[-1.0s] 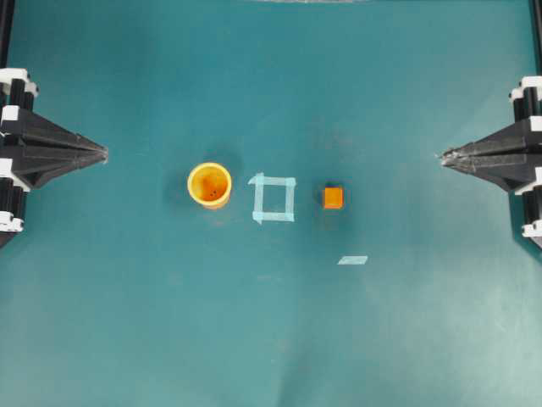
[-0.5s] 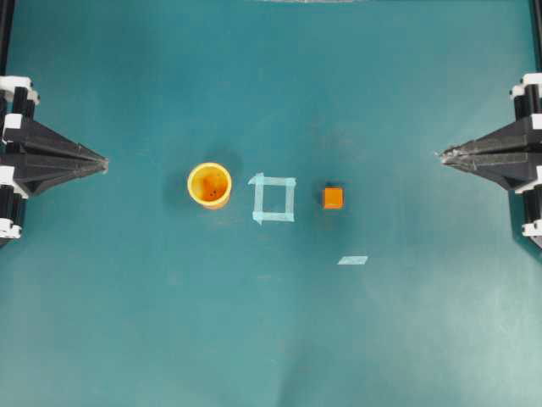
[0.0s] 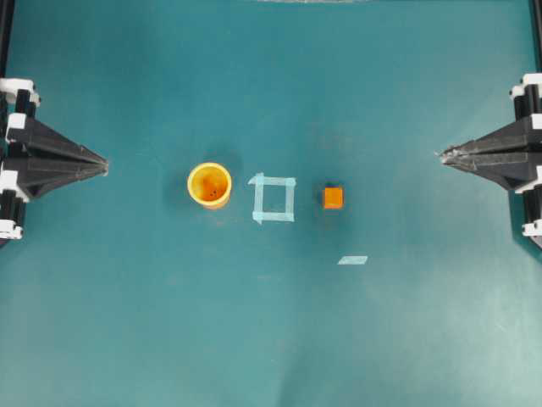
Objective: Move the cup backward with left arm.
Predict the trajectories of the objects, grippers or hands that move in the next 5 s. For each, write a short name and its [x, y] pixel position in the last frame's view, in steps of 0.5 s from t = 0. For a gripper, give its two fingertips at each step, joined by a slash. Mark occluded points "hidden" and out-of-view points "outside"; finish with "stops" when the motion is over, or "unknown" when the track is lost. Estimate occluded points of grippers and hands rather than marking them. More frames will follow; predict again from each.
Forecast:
orange plastic cup: [209, 186] [209, 186] [209, 186] [209, 186] [209, 186] [209, 186] [212, 186] [215, 188] [218, 184] [217, 160] [220, 105]
robot's left gripper: [115, 153]/[112, 176] [120, 132]/[113, 199] [147, 138]/[143, 205] [178, 154]/[176, 212] [191, 150]/[193, 204] [215, 155]/[217, 206] [232, 162]/[233, 213] [238, 167]/[238, 209] [239, 166]/[239, 209] [237, 136]/[242, 177] [234, 77]/[247, 116]

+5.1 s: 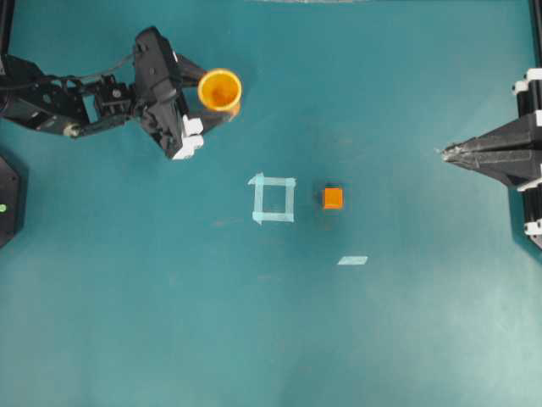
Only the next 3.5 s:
orange plastic cup: [220, 92] [215, 50] [212, 25] [210, 13] [207, 9] stops
robot's left gripper: [233, 64]/[247, 103] [225, 18]/[244, 53] outside/[242, 23] outside/[240, 18] outside/[239, 13] stops

